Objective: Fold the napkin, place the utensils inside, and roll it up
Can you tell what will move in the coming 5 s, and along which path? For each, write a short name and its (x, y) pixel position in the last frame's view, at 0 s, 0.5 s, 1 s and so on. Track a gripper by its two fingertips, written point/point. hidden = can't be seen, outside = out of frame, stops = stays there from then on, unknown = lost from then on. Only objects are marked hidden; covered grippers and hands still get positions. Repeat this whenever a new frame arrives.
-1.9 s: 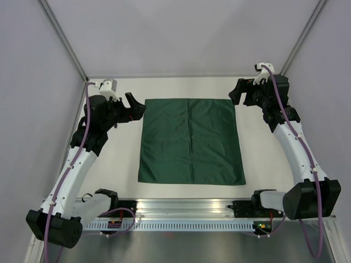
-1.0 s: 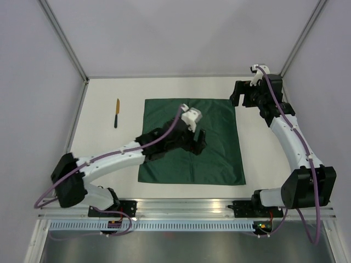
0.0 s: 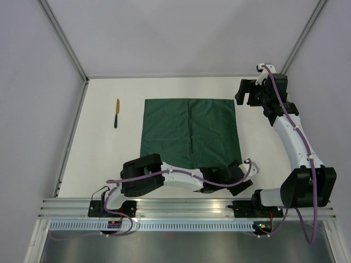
dark green napkin: (191, 141) (191, 141) (191, 141) (191, 141) (189, 140) (184, 137) (179, 133) (176, 130) (174, 128) (173, 127) (172, 126)
robot's left gripper: (237, 175)/(244, 187) (239, 178)/(244, 187) (241, 181)/(241, 181) (242, 179)/(242, 179) (229, 154)/(229, 154) (201, 133)/(201, 133) (178, 119)/(178, 119) (167, 105)/(167, 105) (159, 104)/(159, 104) (155, 99)/(155, 99) (152, 96)/(152, 96)

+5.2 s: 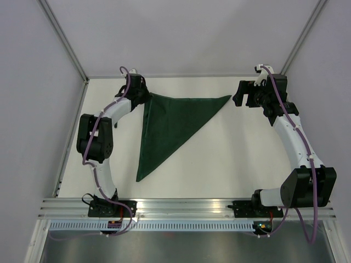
knife with orange blade and dark handle: (117, 113) (117, 113) (117, 113) (117, 113) (117, 113) (117, 113) (117, 113) (117, 113) (115, 113) (117, 109) (136, 101)
robot's left gripper: (151, 96)/(151, 96) (150, 94)/(150, 94) (149, 95)/(149, 95) (149, 98)/(150, 97) (138, 100)/(146, 95) (116, 105)/(125, 99) (110, 117)/(119, 111) (114, 121)/(118, 119) (117, 119)/(117, 119) (119, 116)/(119, 116) (135, 106)/(135, 106)

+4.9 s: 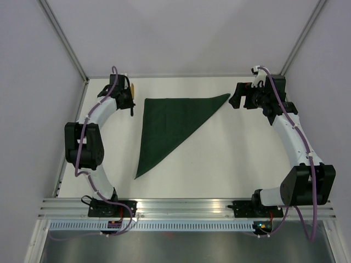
knife with orange blade and dark handle: (132, 100) (171, 111) (183, 123) (187, 127) (189, 130) (189, 131) (189, 132) (189, 132) (189, 131) (189, 131) hidden
robot's left gripper: (132, 106)/(133, 106) (166, 117)/(167, 117) (179, 128)/(179, 128) (184, 134)/(184, 134) (184, 133)/(184, 134) (183, 136)/(184, 136) (184, 136)/(185, 137) (184, 136)/(185, 137) (182, 133)/(187, 137) (180, 120)/(187, 124) (136, 75)/(148, 74)
robot's right gripper: (230, 100)/(247, 99) (230, 100)/(247, 99) (230, 100)/(247, 99) (230, 100)/(247, 99) (230, 100)/(247, 99) (230, 100)/(247, 99) (230, 100)/(247, 99) (230, 100)/(247, 99) (230, 101)/(246, 100) (225, 102)/(241, 100) (172, 134)/(183, 121)

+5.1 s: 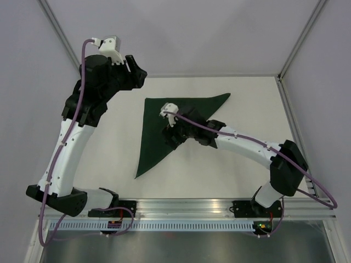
dark green napkin: (172, 125) (172, 125) (172, 125) (172, 125) (172, 125) (172, 125) (172, 125) (174, 122) (176, 120) (180, 116) (181, 115)
robot's left gripper: (133, 73)/(146, 73) (129, 83)/(142, 82) (128, 84)/(141, 83) (128, 85)/(141, 84) (129, 87)/(142, 86) (129, 89)/(142, 88) (129, 90)/(142, 89) (130, 89)/(143, 89) (137, 88)/(149, 88) (143, 88)/(154, 88) (145, 90)/(156, 89)
robot's right gripper: (166, 141)/(177, 128) (144, 170)/(147, 160) (139, 182)/(141, 173) (137, 181)/(139, 170) (137, 179)/(138, 170) (137, 176)/(138, 172) (137, 169)/(137, 168) (146, 145)/(146, 145) (174, 126)/(174, 126) (196, 114)/(196, 114) (202, 114)/(202, 114)

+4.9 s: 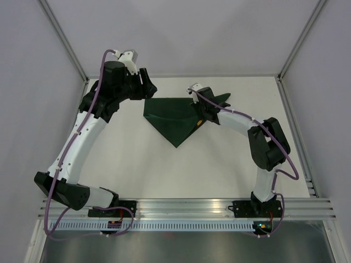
robot's left gripper: (145, 89)/(156, 89) (146, 90)/(157, 90) (148, 91)/(159, 91) (152, 96)/(163, 96) (154, 96)/(164, 96) (154, 97)/(165, 96) (155, 98)/(166, 97) (156, 97)/(166, 97) (158, 93)/(167, 93) (164, 92)/(173, 91) (170, 91)/(178, 89)
robot's right gripper: (201, 112)/(201, 112) (201, 119)/(204, 117) (206, 103)/(214, 99) (220, 99)/(229, 99) (222, 97)/(230, 100) (224, 95)/(232, 99) (225, 95)/(228, 97) (225, 96)/(226, 96) (222, 98)/(222, 98) (214, 98)/(214, 98) (212, 99)/(212, 99)

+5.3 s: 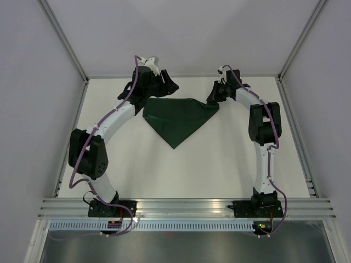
robot's left gripper: (170, 89)/(178, 87) (170, 92)/(178, 90) (167, 98)/(175, 96) (164, 103)/(172, 102) (162, 109)/(170, 107) (162, 112)/(169, 110) (162, 113)/(170, 111) (158, 111)/(166, 108) (158, 109)/(166, 107) stops
robot's right gripper: (208, 100)/(208, 100) (206, 97)/(206, 97) (205, 96)/(205, 96) (206, 96)/(206, 96) (206, 96)/(206, 96) (195, 95)/(195, 95) (180, 115)/(180, 115) (173, 126)/(173, 126) (174, 132)/(174, 132) (174, 135)/(174, 135) (174, 137)/(174, 137)

